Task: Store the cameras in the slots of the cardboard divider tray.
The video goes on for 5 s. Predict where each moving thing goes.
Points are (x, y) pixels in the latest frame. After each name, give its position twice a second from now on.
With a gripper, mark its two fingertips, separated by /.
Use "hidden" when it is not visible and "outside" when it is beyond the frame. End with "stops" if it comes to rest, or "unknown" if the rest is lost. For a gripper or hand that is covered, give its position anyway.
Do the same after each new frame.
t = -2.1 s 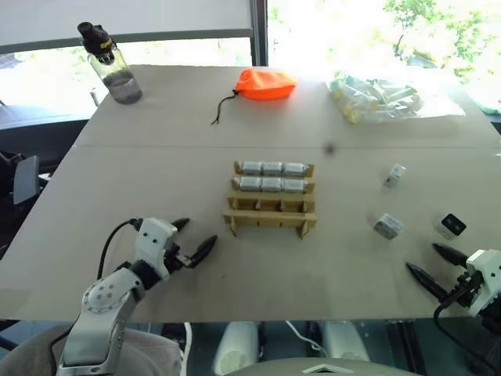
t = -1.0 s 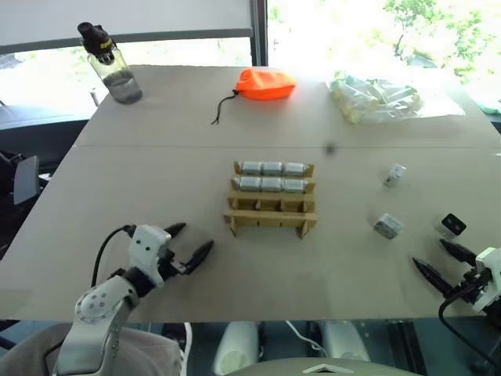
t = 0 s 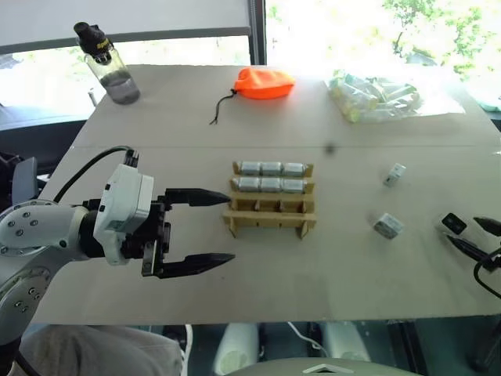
small silver camera with black face: (451, 226) (422, 208) (387, 186) (342, 171) (274, 186) (264, 185) (261, 188) (258, 187) (255, 188) (246, 195) (242, 200)
left gripper: (232, 199)/(236, 255) (234, 191)/(241, 243) (236, 183)/(246, 229) (241, 174)/(253, 212) (251, 165)/(264, 190) (252, 170)/(262, 194) (256, 173)/(265, 197) (258, 178)/(261, 193) (256, 180)/(257, 193) (247, 188)/(249, 201) (242, 192)/(245, 206)
right gripper: (473, 217)/(446, 235) (438, 198)/(417, 218) (395, 174)/(382, 197) (345, 159)/(339, 183) (275, 175)/(278, 195) (262, 175)/(268, 193) (259, 179)/(267, 197) (268, 173)/(273, 204) (310, 186)/(312, 226) (380, 225)/(373, 266) (431, 250)/(418, 292)

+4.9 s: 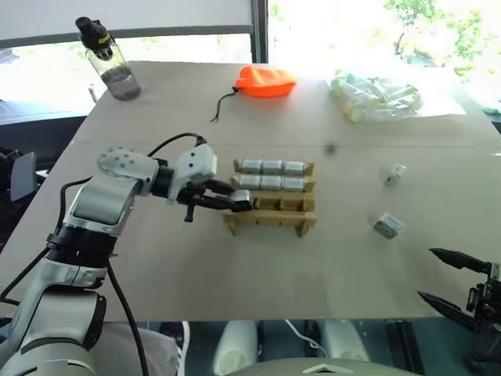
small silver camera: (388, 226) (388, 226) (388, 226) (388, 226) (388, 226) (388, 225) (373, 214) (307, 186) (286, 190) (265, 194) (267, 199)
left gripper: (242, 193)/(244, 206) (244, 190)/(247, 204) (243, 193)/(247, 207) (232, 191)/(236, 220) (218, 191)/(225, 232) (217, 192)/(230, 233) (214, 195)/(224, 237) (202, 207)/(206, 254) (192, 206)/(195, 255) (183, 206)/(185, 255) (186, 204)/(187, 254)
right gripper: (429, 249)/(416, 291) (437, 253)/(425, 296) (434, 251)/(423, 296) (426, 236)/(411, 272) (416, 215)/(397, 245) (401, 215)/(385, 238) (380, 208)/(373, 220) (310, 177)/(306, 193) (289, 180)/(286, 197) (268, 183)/(265, 200) (269, 187)/(267, 211)

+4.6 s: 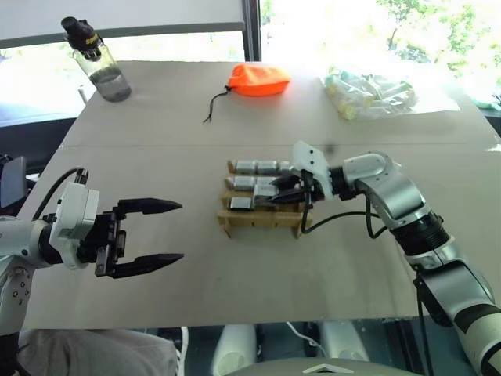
small silver camera: (265, 195) (267, 200) (269, 204) stops
small silver camera: hidden hidden (395, 175) hidden (395, 175) (391, 175) (387, 170) (384, 162) (350, 162) (300, 189) (293, 198)
left gripper: (183, 206)/(185, 255) (186, 204)/(188, 253) (190, 202)/(190, 251) (205, 186)/(206, 235) (214, 183)/(214, 232) (215, 170)/(218, 218) (214, 161)/(222, 207) (216, 160)/(224, 205) (216, 160)/(225, 205) (215, 161)/(224, 206) (211, 163)/(221, 207)
right gripper: (268, 183)/(265, 200) (270, 188)/(268, 214) (271, 192)/(270, 228) (323, 156)/(311, 190) (388, 162)/(365, 177) (401, 168)/(373, 170) (397, 166)/(372, 166) (392, 161)/(375, 160) (357, 161)/(345, 168) (305, 181)/(301, 199) (298, 188)/(296, 207)

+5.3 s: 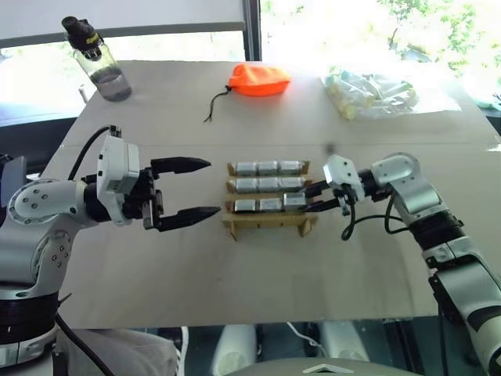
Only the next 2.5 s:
left gripper: (211, 164)/(221, 208) (210, 183)/(215, 228) (209, 185)/(214, 230) (209, 188)/(213, 232) (202, 198)/(213, 236) (193, 210)/(213, 240)
right gripper: (298, 193)/(300, 209) (294, 192)/(297, 209) (293, 192)/(298, 214) (292, 192)/(299, 219) (323, 195)/(323, 229) (362, 203)/(356, 237)

